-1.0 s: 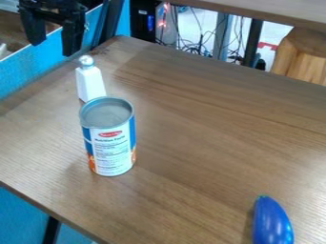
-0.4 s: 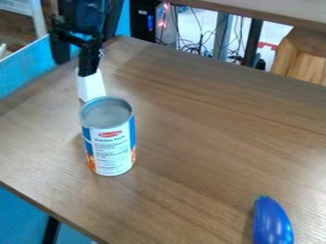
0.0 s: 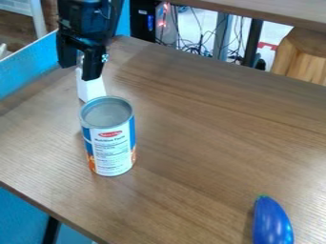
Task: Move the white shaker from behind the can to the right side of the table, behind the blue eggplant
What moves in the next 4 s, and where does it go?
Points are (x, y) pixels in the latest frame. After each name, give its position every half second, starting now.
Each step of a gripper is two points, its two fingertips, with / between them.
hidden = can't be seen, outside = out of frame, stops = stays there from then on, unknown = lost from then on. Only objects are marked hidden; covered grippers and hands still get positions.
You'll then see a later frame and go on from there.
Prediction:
white salt shaker: (90, 81) (91, 81) (91, 69) (100, 44) (161, 36) (245, 67) (266, 103) (287, 139) (291, 146)
black robot gripper: (67, 66)/(90, 79) (70, 72)/(89, 82) (69, 64)/(86, 70) (74, 39)/(92, 43) (134, 35)/(152, 37) (212, 60)/(236, 73) (231, 102)/(257, 120) (250, 144)/(279, 166) (233, 114)/(268, 135)

